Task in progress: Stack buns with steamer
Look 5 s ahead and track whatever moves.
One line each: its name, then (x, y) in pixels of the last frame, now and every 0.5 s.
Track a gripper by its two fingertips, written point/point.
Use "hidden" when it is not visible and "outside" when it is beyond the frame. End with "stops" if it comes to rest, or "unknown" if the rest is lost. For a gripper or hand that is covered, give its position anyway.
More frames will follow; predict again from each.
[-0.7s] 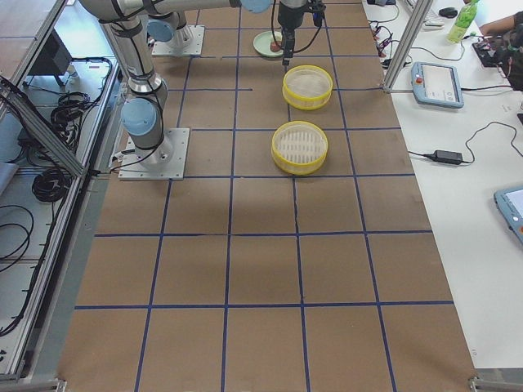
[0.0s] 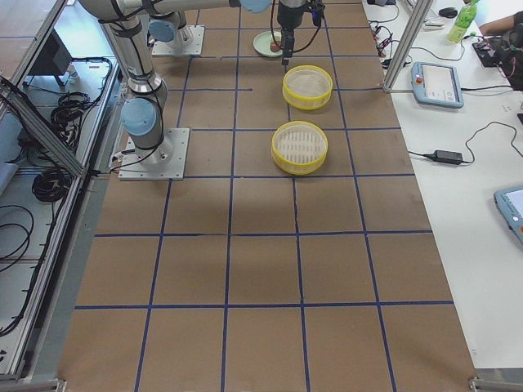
yellow slatted steamer tray: (299, 148) (299, 148) (299, 148) (299, 148) (299, 148) (299, 148) (299, 148) (299, 148) (299, 148) (299, 148) (309, 129)
left gripper: outside outside outside outside (275, 42)/(287, 42) (285, 48)/(296, 48) (296, 55)/(307, 55) (299, 61)/(312, 61) (298, 61)/(312, 62) (296, 55)/(309, 59) (286, 50)/(294, 51)
right gripper: (284, 65)/(288, 57) (284, 67)/(288, 58) (284, 67)/(288, 59) (284, 67)/(288, 59) (284, 68)/(288, 60) (295, 99)/(299, 91) (308, 136)/(313, 128) (310, 160)/(315, 151) (305, 169)/(309, 161) (301, 172)/(304, 167) (311, 151)/(313, 147)

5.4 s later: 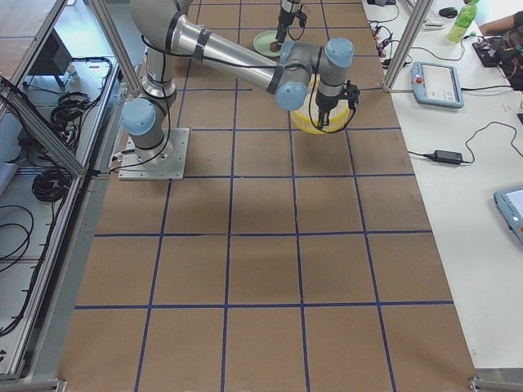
yellow slatted steamer tray: (320, 109) (319, 79) (314, 76) (309, 76) stops
brown bun: (275, 46) hidden hidden hidden hidden hidden hidden hidden hidden (322, 78) (322, 78)
left gripper: (276, 47)/(280, 44) (284, 37)/(289, 35) (290, 36)/(297, 35) (296, 37)/(304, 36) (301, 40)/(310, 40) (306, 45)/(314, 45) (309, 48)/(318, 48) (309, 49)/(319, 49) outside outside outside
right gripper: (320, 129)/(322, 126) (314, 95)/(316, 92) (309, 91)/(311, 88) (304, 90)/(306, 87) (303, 90)/(305, 87) (304, 90)/(306, 87) (305, 91)/(307, 86) (305, 90)/(307, 84) (304, 88)/(307, 80) (301, 83)/(305, 74) (281, 62)/(285, 54)

